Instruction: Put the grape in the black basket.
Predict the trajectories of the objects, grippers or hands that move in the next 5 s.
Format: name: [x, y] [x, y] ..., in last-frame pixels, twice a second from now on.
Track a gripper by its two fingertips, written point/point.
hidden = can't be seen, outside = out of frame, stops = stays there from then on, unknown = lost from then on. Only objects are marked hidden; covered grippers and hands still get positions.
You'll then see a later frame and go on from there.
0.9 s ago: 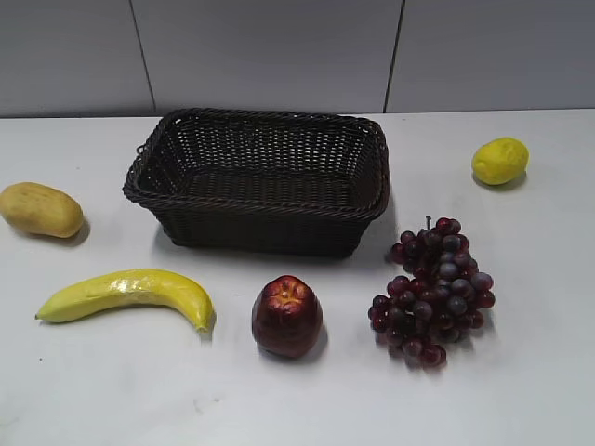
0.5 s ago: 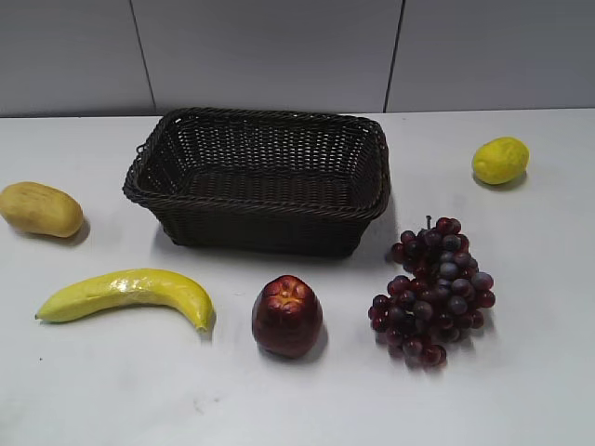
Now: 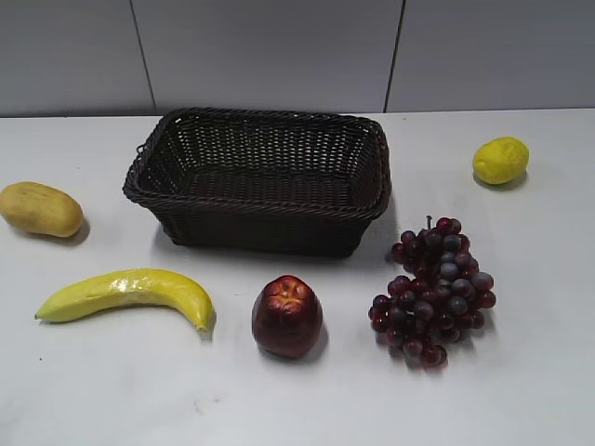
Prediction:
bunch of dark purple grapes: [433, 292] [433, 292] [433, 292] [433, 292] [431, 293] [427, 274] [422, 178] [417, 82] [348, 106] [289, 161] [291, 177]
robot's right gripper: outside outside [583, 190]/outside [465, 236]/[521, 245] [418, 275]/[467, 282] [423, 275]/[444, 279] [434, 164]/[456, 166] outside [292, 40]/[312, 39] [268, 161]/[302, 155] [296, 102]/[339, 95]

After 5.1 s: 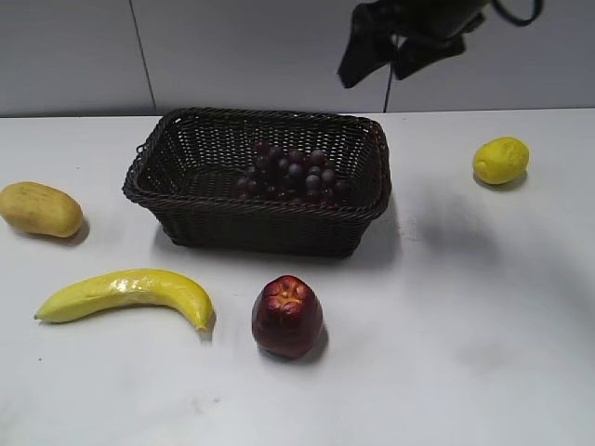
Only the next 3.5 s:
robot's right gripper: [334, 83]/[381, 77] [502, 64]/[564, 53] outside outside stops

